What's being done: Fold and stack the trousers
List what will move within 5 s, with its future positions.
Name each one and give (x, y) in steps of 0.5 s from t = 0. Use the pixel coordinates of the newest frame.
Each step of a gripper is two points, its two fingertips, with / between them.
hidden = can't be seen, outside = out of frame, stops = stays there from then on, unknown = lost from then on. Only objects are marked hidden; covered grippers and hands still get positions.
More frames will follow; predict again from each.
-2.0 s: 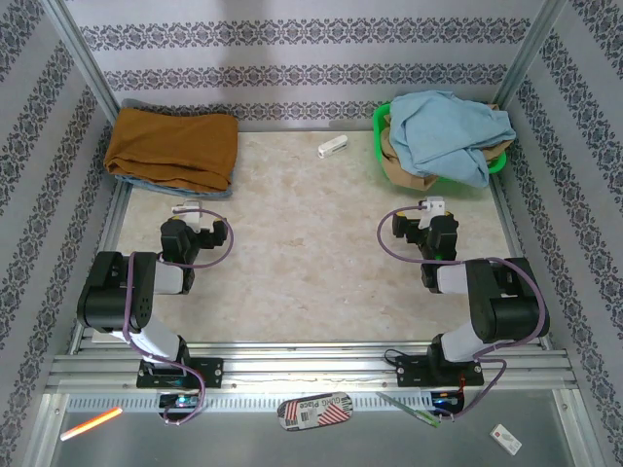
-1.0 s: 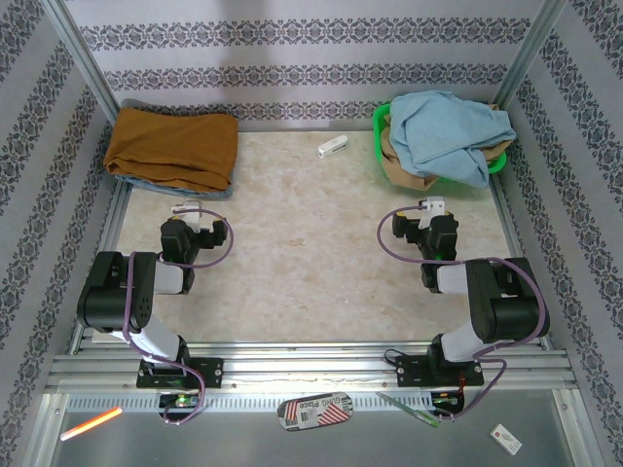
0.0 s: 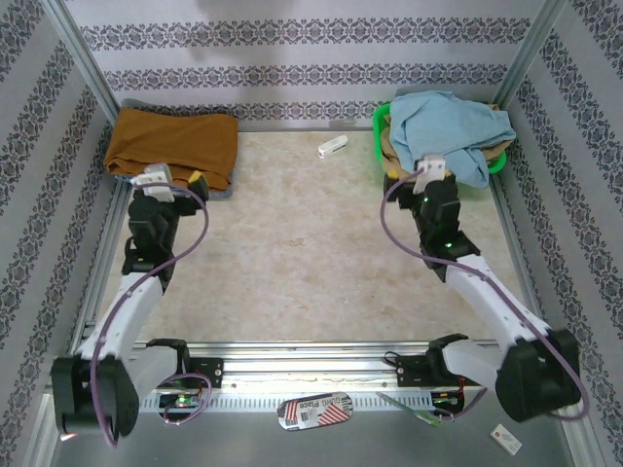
light blue trousers: (447, 134) (447, 134) (447, 134) (446, 134) (443, 133) (429, 150) (412, 180) (402, 197) (400, 197) (393, 197) (385, 197)
robot's left gripper: (159, 180)/(196, 175) (158, 146)/(178, 128) (195, 162)/(203, 141) (231, 172)/(241, 156) (238, 174)/(247, 158) (235, 169)/(246, 155) (242, 175)/(262, 165) (343, 217)/(375, 235) (390, 259)/(407, 277) (374, 227)/(374, 227) (282, 197)/(282, 197)
robot's right gripper: (396, 173)/(434, 173) (421, 169)/(444, 185) (442, 138)/(457, 158) (446, 148)/(446, 149) (441, 115)/(441, 115) (358, 155)/(359, 155) (349, 205)/(383, 207) (424, 202)/(452, 222) (452, 221)/(471, 251) (450, 214)/(466, 244) (430, 217)/(441, 246)

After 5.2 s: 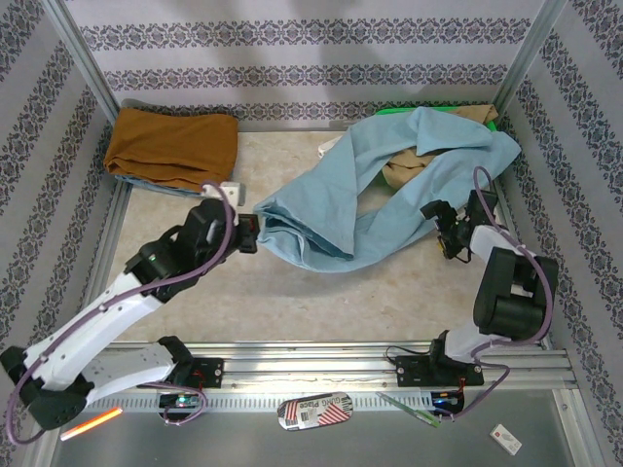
light blue trousers: (382, 197) (370, 198) (342, 211) (327, 245) (329, 249) (329, 249) (328, 249) (324, 252) (319, 256) (311, 264) (304, 269)
robot's left gripper: (255, 217)/(255, 217) (240, 222)/(240, 222) (203, 213)/(203, 213) (174, 258)/(181, 254) (208, 251)/(236, 243) (273, 273)/(303, 282) (278, 274)/(278, 274) (215, 210)/(215, 210) (180, 207)/(180, 207) (170, 216)/(170, 216) (154, 217)/(154, 217)
robot's right gripper: (424, 214)/(437, 241) (427, 206)/(428, 207) (420, 215)/(421, 216) (396, 265)/(422, 280) (386, 200)/(413, 217) (379, 181)/(397, 198) (374, 177)/(374, 177) (384, 143)/(384, 143) (396, 171)/(397, 171) (385, 251)/(386, 251) (364, 257)/(366, 258)

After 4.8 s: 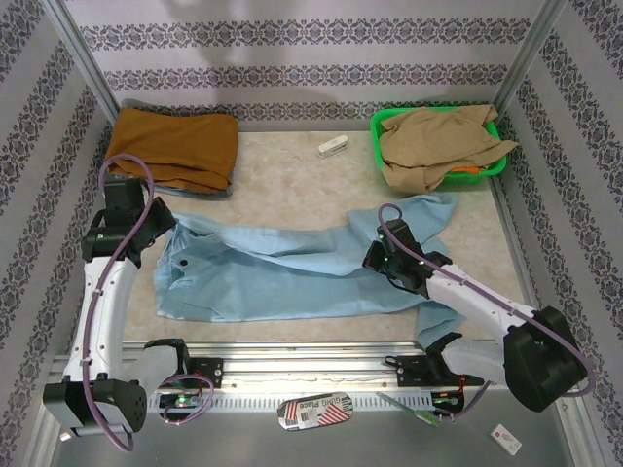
light blue trousers: (306, 270) (302, 267) (300, 263) (297, 261) (295, 261) (295, 261) (294, 258) (299, 240) (298, 232) (286, 247) (290, 252)
robot's left gripper: (160, 216)/(160, 216) (152, 217)/(152, 217) (134, 205)/(135, 204) (169, 217)/(190, 191) (192, 301)/(213, 280) (202, 319)/(212, 308) (206, 299)/(206, 299) (208, 259)/(208, 259) (190, 234)/(190, 234) (181, 257)/(183, 255) (180, 244)/(190, 230)
robot's right gripper: (371, 256)/(371, 256) (367, 231)/(369, 232) (349, 229)/(364, 236) (395, 232)/(419, 248) (414, 270)/(438, 289) (418, 278)/(440, 301) (430, 291)/(432, 294) (442, 248)/(442, 248) (420, 212)/(420, 212) (382, 289)/(401, 300) (420, 253)/(420, 253)

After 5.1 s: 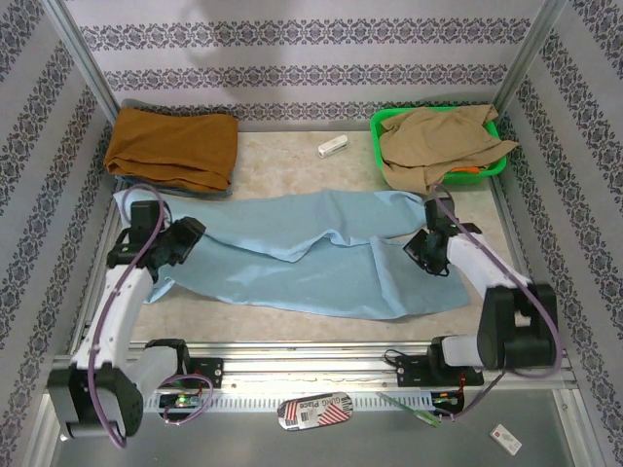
light blue trousers: (291, 253) (294, 254) (296, 256) (296, 256) (297, 259) (299, 272) (301, 272) (303, 269) (305, 267) stops
robot's left gripper: (191, 243)/(201, 230) (221, 267)/(230, 257) (214, 289)/(222, 281) (228, 268)/(235, 262) (231, 271)/(237, 266) (214, 302)/(222, 296) (230, 276)/(253, 263) (248, 258)/(251, 257) (250, 244)/(250, 244) (250, 222)/(250, 222) (260, 218)/(265, 215)
robot's right gripper: (416, 258)/(416, 258) (431, 264)/(431, 264) (434, 262)/(435, 264) (343, 249)/(343, 249) (341, 274)/(341, 274) (358, 281)/(364, 283) (417, 230)/(433, 245) (424, 233)/(424, 233) (434, 208)/(435, 208) (445, 200)/(446, 201) (444, 203)/(457, 215)

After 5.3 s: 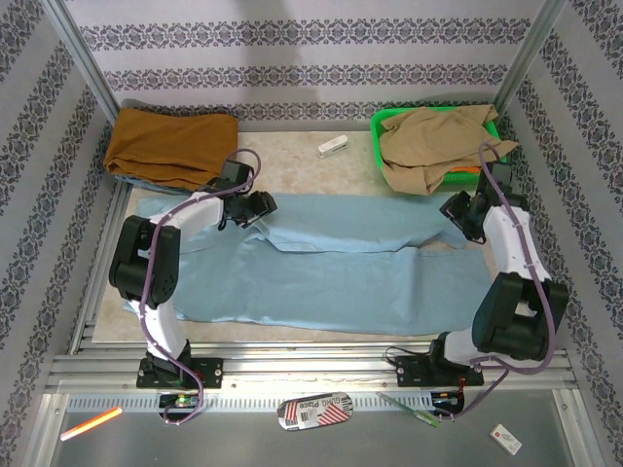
light blue trousers: (309, 262) (309, 262) (309, 262) (309, 262) (309, 262) (309, 262) (310, 263) (311, 263) (308, 266) (308, 275) (309, 276)
robot's left gripper: (258, 217)/(272, 209) (250, 249)/(264, 240) (251, 263)/(264, 254) (254, 262)/(266, 253) (253, 262)/(266, 252) (253, 264)/(265, 255) (249, 265)/(261, 255) (238, 259)/(252, 248) (227, 275)/(238, 265) (217, 294)/(228, 284) (203, 233)/(218, 217)
robot's right gripper: (448, 212)/(460, 225) (455, 241)/(461, 251) (460, 226)/(467, 237) (456, 239)/(463, 249) (460, 242)/(461, 244) (474, 244)/(475, 244) (474, 238)/(480, 248) (349, 250)/(350, 251) (328, 270)/(328, 270) (335, 288)/(339, 288) (335, 237)/(337, 237)

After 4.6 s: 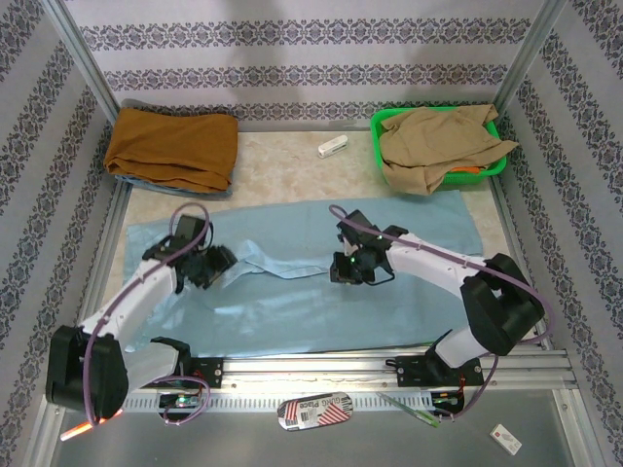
light blue trousers: (309, 276) (309, 276) (309, 270) (309, 267) (310, 266) (310, 266) (310, 266) (313, 266) (313, 267) (312, 265) (311, 262)
robot's left gripper: (218, 276)/(232, 264) (204, 241)/(218, 225) (205, 225)/(218, 208) (205, 230)/(222, 213) (214, 273)/(233, 259) (207, 268)/(219, 254) (197, 276)/(209, 261) (205, 262)/(217, 246) (222, 257)/(235, 242) (218, 243)/(227, 228) (203, 256)/(212, 240)
robot's right gripper: (335, 279)/(339, 280) (339, 240)/(339, 240) (344, 227)/(344, 227) (350, 216)/(351, 216) (361, 215)/(365, 216) (408, 236)/(409, 237) (411, 236)/(411, 236) (426, 238)/(426, 238) (417, 240)/(418, 241) (416, 271)/(420, 274) (420, 273)/(424, 277)

